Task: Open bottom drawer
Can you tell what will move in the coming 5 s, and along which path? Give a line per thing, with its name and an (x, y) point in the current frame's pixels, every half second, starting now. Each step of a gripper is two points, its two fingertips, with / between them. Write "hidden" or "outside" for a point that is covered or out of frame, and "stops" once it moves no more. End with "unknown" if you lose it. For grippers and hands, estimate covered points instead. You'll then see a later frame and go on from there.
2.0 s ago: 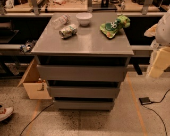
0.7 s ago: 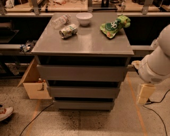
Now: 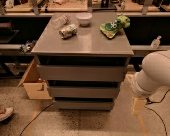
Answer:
robot gripper: (126, 76)/(135, 114) (119, 82)/(126, 118) (109, 91)/(115, 123) (101, 97)/(106, 126) (99, 98)/(103, 127) (98, 98)/(102, 124) (97, 98)/(101, 123) (100, 101)/(103, 125) (101, 101)/(104, 125) (104, 102)/(106, 124) (106, 101)/(107, 123)

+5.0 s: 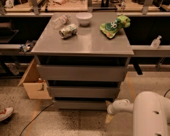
grey wooden drawer: (83, 104) (83, 104) (83, 105) (83, 105) (83, 108) (83, 112) (83, 112) (83, 113) (83, 115) (83, 116) (83, 117)
robot gripper: (106, 101)/(107, 123) (106, 100)/(106, 122) (105, 101)/(106, 120) (105, 102)/(104, 118) (104, 108)/(104, 117) (105, 117)/(104, 122) (104, 116)/(104, 121) (104, 118)/(104, 123) (105, 122)/(105, 128) (107, 125)/(107, 131) (107, 126)/(107, 132)

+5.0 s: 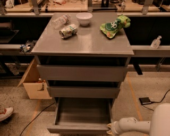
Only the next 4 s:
robot gripper: (107, 126)/(107, 132) (107, 126)/(107, 132) (107, 126)/(107, 132) (107, 126)/(107, 133) (107, 126)/(107, 135) (107, 124)/(109, 135) (108, 120)/(110, 135) (110, 119)/(112, 135) (115, 117)/(117, 135)

